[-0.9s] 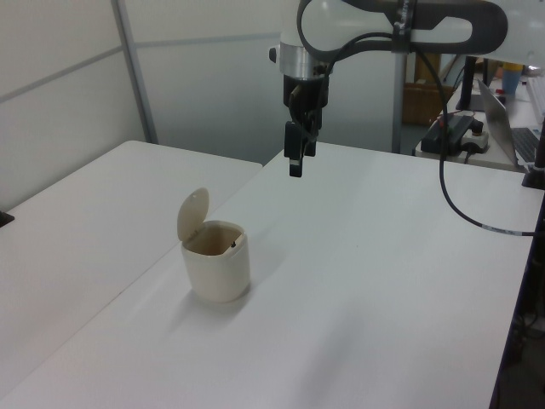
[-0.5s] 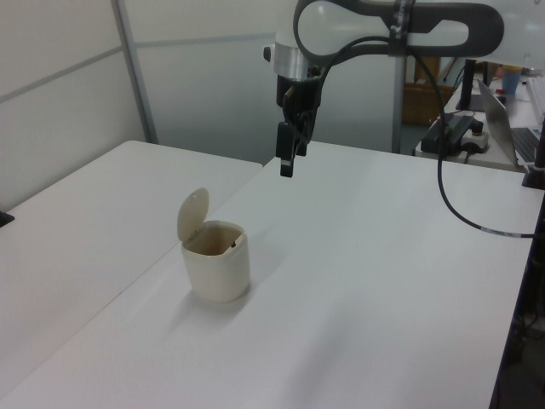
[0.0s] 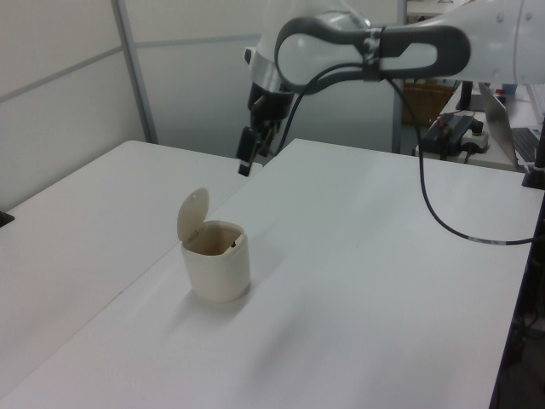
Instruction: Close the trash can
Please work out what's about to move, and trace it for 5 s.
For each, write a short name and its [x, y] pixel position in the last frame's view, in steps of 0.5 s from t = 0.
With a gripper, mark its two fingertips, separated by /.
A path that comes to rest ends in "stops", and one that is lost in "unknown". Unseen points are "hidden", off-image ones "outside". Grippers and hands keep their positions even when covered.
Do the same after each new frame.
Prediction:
cream trash can lid: [192, 215] [192, 215] [192, 215] [192, 215] [198, 218] [206, 227] [211, 233] [213, 237] stops
gripper: [262, 155]/[245, 174] [215, 169]/[197, 182] [186, 172]/[182, 176] [180, 185]/[180, 185] [194, 201]/[194, 201] [211, 217]/[210, 217] [223, 228]/[223, 229] [225, 236]/[224, 237] [226, 240]/[226, 241] [223, 235]/[222, 235] [240, 191]/[230, 203]

